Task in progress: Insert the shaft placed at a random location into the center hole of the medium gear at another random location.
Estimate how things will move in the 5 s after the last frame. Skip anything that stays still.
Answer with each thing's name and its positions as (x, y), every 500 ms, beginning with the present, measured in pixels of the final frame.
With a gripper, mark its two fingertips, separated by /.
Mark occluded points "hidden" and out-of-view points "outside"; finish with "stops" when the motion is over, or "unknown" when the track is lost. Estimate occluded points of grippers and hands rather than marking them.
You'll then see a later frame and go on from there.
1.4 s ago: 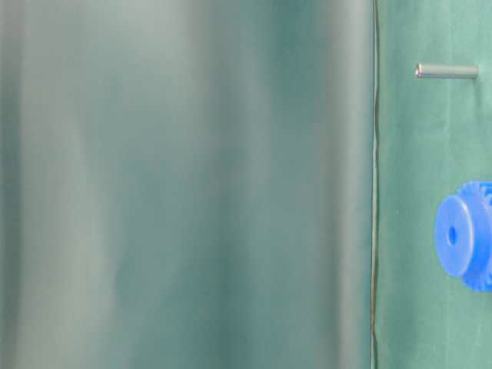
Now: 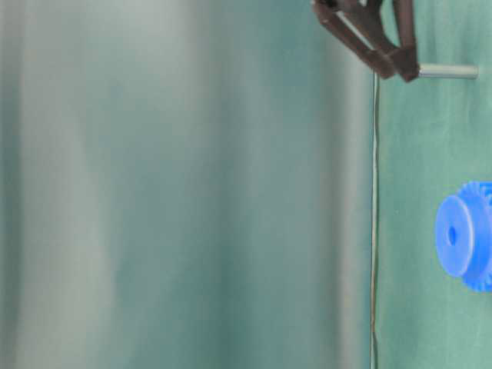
silver metal shaft: (447, 71) (447, 71) (444, 71) (426, 73) (381, 76) (365, 106) (368, 179) (376, 235) (384, 242) (413, 238) (442, 235)
black robot gripper: (411, 77)/(387, 75) (431, 79)/(410, 76) (426, 79)/(419, 77) (406, 80)/(400, 78) (360, 83)/(355, 81) (342, 114)/(338, 111) (343, 187)/(339, 185) (349, 243)/(345, 240) (356, 251)/(352, 248) (385, 249)/(381, 245) (415, 246)/(410, 243)

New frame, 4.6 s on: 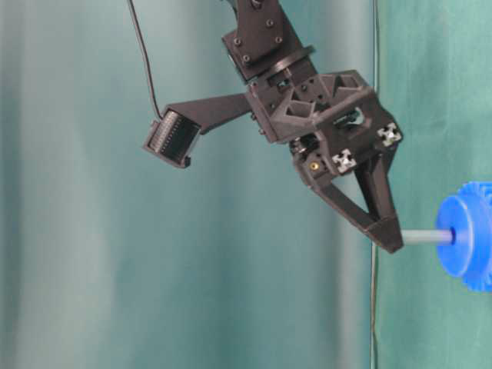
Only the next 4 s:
silver metal shaft: (422, 237) (447, 235) (464, 234) (470, 234) stops
black robot gripper: (395, 248)/(391, 244) (421, 245)/(416, 242) (440, 244)/(434, 241) (451, 246)/(438, 240) (458, 252)/(428, 237) (398, 256)/(375, 243) (333, 228)/(321, 221) (326, 147)/(309, 145) (317, 90)/(302, 95)

